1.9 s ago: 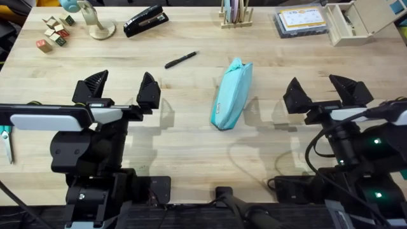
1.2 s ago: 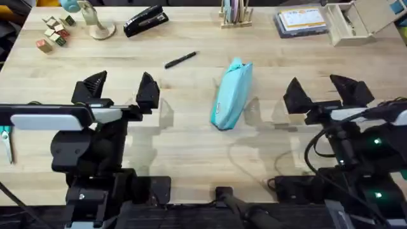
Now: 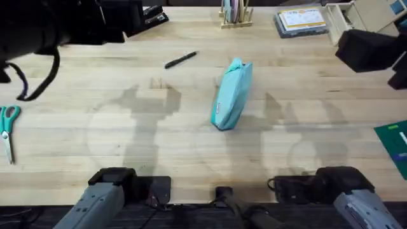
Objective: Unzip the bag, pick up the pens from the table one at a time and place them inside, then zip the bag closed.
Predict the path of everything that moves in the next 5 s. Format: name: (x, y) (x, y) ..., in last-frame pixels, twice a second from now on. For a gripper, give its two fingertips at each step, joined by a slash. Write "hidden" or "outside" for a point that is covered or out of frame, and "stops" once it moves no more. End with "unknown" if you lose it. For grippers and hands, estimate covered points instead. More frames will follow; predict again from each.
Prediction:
teal zippered pencil bag: (231, 95) (231, 95) (231, 95) (231, 95) (231, 95) (231, 95) (231, 95) (229, 93) (227, 91) (227, 89) (230, 83)
robot's left gripper: (84, 13)/(131, 12) (141, 40)/(180, 50) (193, 69)/(227, 82) (206, 101)/(238, 112) (206, 102)/(238, 113) (211, 104)/(240, 113) (226, 112)/(227, 112) (218, 106)/(218, 106) (211, 101)/(211, 101) (211, 99)/(211, 99) (213, 88)/(213, 88)
robot's right gripper: (349, 29)/(405, 24) (349, 29)/(406, 23) (347, 33)/(404, 24) (347, 33)/(405, 23) (347, 33)/(406, 21) (350, 28)/outside (350, 27)/outside (350, 27)/outside (334, 33)/(388, 17) (287, 48)/(318, 34) (261, 49)/(281, 37)

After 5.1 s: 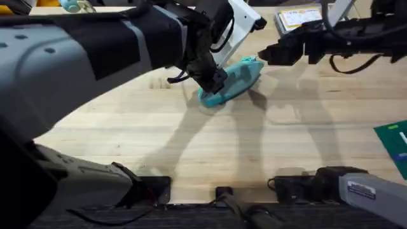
robot's right gripper: (259, 51)/(279, 38) (256, 48)/(276, 34) (256, 49)/(275, 36) (248, 49)/(265, 42) (242, 51)/(257, 45) (237, 59)/(249, 55) (242, 60)/(250, 57) (247, 58)/(247, 58) (251, 54)/(251, 54) (251, 62)/(251, 62) (235, 68)/(235, 68)

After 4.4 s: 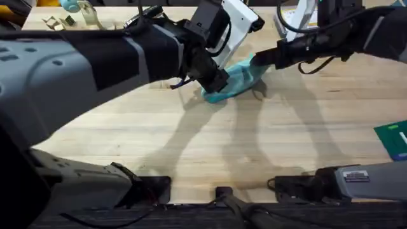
robot's left gripper: (220, 82)/(220, 82) (219, 82)/(220, 82) (219, 82)/(220, 82) (219, 82)/(219, 82) (219, 82)/(219, 82) (219, 82)/(219, 82) (215, 74)/(227, 86) (210, 66)/(230, 86) (174, 37)/(203, 57) (165, 33)/(196, 52) (165, 34)/(196, 53)
robot's right gripper: (251, 62)/(251, 62) (239, 67)/(239, 67) (227, 70)/(227, 70) (219, 73)/(219, 73) (221, 69)/(240, 71) (231, 67)/(250, 66) (253, 65)/(277, 56) (261, 55)/(288, 42) (266, 45)/(269, 41) (263, 37)/(263, 37) (245, 58)/(245, 58)

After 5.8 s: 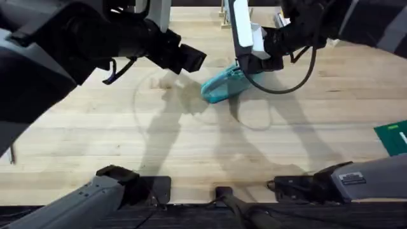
robot's left gripper: (165, 34)/(196, 53) (165, 34)/(196, 53) (165, 34)/(196, 53) (165, 34)/(196, 53) (165, 34)/(196, 53) (165, 35)/(196, 54) (154, 33)/(186, 51) (154, 39)/(181, 51) (165, 58)/(188, 68) (173, 58)/(194, 67) (177, 60)/(190, 65)
robot's right gripper: (241, 66)/(241, 66) (233, 76)/(233, 76) (233, 82)/(230, 70) (235, 88)/(228, 61) (235, 82)/(231, 51) (237, 69)/(245, 32) (253, 48)/(276, 5) (264, 38)/outside stops

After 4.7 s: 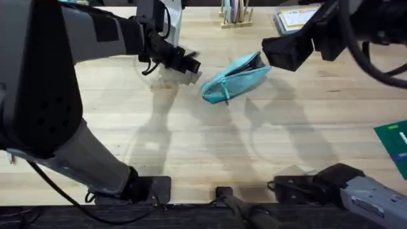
black pen: (181, 60) (184, 62) (193, 49) (203, 36) (229, 25) (266, 30) (274, 40) (260, 56) (245, 66) (239, 69) hidden
robot's left gripper: (173, 58)/(194, 67) (185, 62)/(186, 63) (186, 61)/(186, 61) (187, 48)/(187, 48) (228, 25)/(228, 25) (270, 31)/(270, 31) (269, 45)/(269, 45) (258, 58)/(258, 58) (241, 69)/(241, 69) (240, 70)/(240, 70) (239, 73)/(239, 73)
robot's right gripper: (264, 37)/(298, 0) (264, 37)/(298, 0) (264, 37)/(298, 0) (263, 30)/outside (283, 33)/outside (305, 77)/(348, 33) (306, 88)/(347, 45) stops

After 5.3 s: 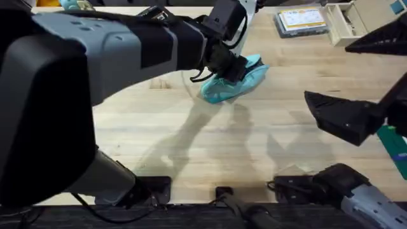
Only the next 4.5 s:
robot's left gripper: (239, 73)/(239, 73) (228, 68)/(251, 80) (228, 65)/(252, 78) (225, 33)/(254, 47) (192, 25)/(219, 46) (178, 49)/(197, 72) (174, 43)/(193, 68) (170, 67)/(178, 95) (180, 72)/(181, 98) (183, 73)/(183, 98)
robot's right gripper: (306, 89)/(346, 47) (306, 89)/(346, 47) (306, 89)/(346, 47) (306, 89)/(346, 47) (299, 88)/(336, 44) (267, 65)/(300, 44) (246, 56)/(275, 70) (233, 67)/(261, 83) (227, 75)/(261, 82) (213, 80)/(245, 85)

